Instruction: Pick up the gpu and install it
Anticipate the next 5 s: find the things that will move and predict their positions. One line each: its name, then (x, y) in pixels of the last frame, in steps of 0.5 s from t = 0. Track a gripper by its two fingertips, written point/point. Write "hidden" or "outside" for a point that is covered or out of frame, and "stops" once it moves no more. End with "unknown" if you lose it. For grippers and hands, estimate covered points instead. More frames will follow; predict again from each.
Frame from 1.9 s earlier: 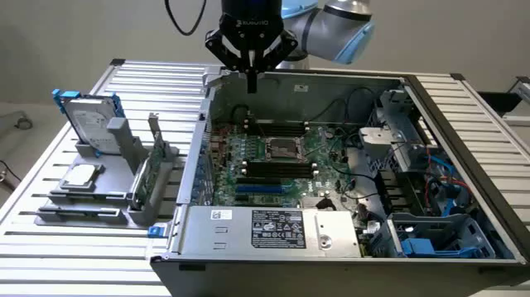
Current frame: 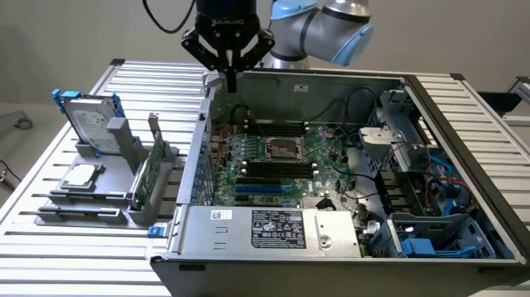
gripper: (232, 89)/(232, 89) (218, 90)/(218, 90) (203, 92)/(203, 92) (189, 93)/(188, 93) (174, 95)/(174, 95) (160, 97)/(159, 97) (147, 101)/(147, 101) (142, 107)/(142, 107) (137, 113)/(137, 113) stops

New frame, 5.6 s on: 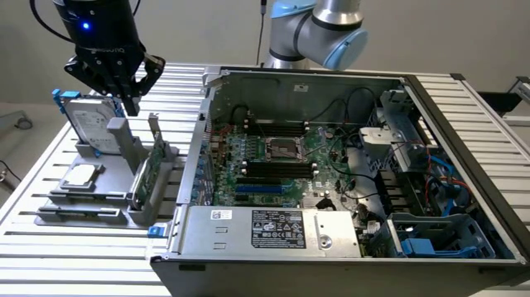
gripper: (135, 114)/(135, 114) (136, 114)/(134, 114) (141, 115)/(128, 115) (142, 119)/(128, 120) (143, 124)/(124, 124) (144, 129)/(127, 129) (146, 135)/(128, 134) (147, 141)/(130, 140) (147, 146)/(130, 145) (148, 151)/(131, 150) (149, 154)/(133, 153)

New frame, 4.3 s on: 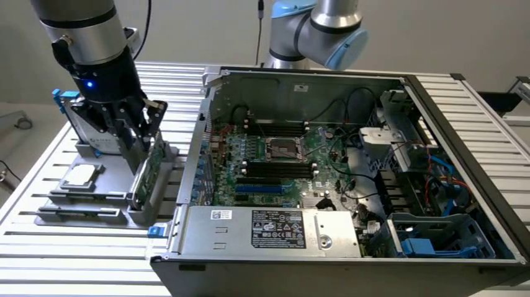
gripper: (148, 149)/(131, 148) (149, 153)/(132, 152) (150, 157)/(134, 156) (151, 160)/(135, 159) (151, 163)/(136, 162) (152, 166)/(137, 166) (153, 169)/(138, 168) (154, 169)/(139, 168) stops

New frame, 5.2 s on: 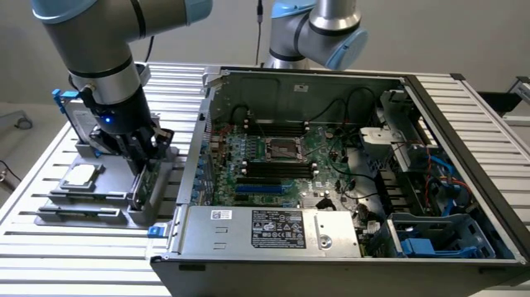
green graphics card: (148, 172) (148, 171) (148, 170) (146, 167) (142, 161) (139, 153) (136, 146) (133, 138) (137, 130) (145, 121) (156, 112)
gripper: (153, 168)/(143, 168) (153, 168)/(144, 168) (152, 168)/(144, 167) (151, 164)/(142, 163) (148, 156)/(139, 156) (145, 148)/(135, 147) (141, 139)/(131, 138) (139, 129)/(129, 128) (142, 118)/(132, 118) (151, 107)/(140, 107) (162, 95)/(151, 94)

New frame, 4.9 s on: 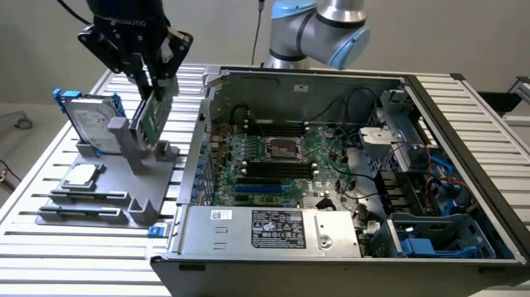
green graphics card: (154, 114) (165, 106) (177, 100) (191, 100) (207, 101) (223, 105) (240, 109) (256, 114) (272, 118) (288, 122) (294, 124)
gripper: (160, 98)/(149, 97) (171, 86)/(160, 85) (184, 82)/(172, 81) (200, 82)/(188, 81) (216, 83)/(204, 82) (232, 88)/(221, 86) (248, 93)/(237, 92) (263, 98)/(253, 97) (278, 104)/(268, 102) (293, 108)/(282, 107) (302, 112)/(292, 111)

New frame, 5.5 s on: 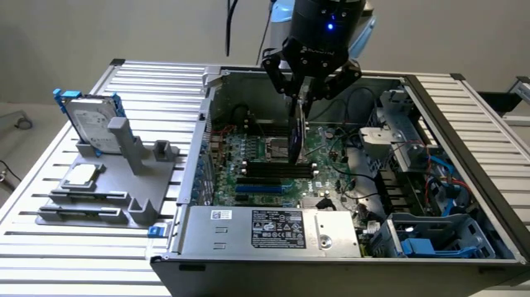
gripper: (302, 113)/(292, 112) (302, 113)/(292, 112) (302, 113)/(292, 112) (302, 114)/(292, 113) (301, 114)/(291, 114) (301, 115)/(291, 115) (300, 116)/(291, 116) (300, 117)/(290, 118) (299, 118)/(290, 120) stops

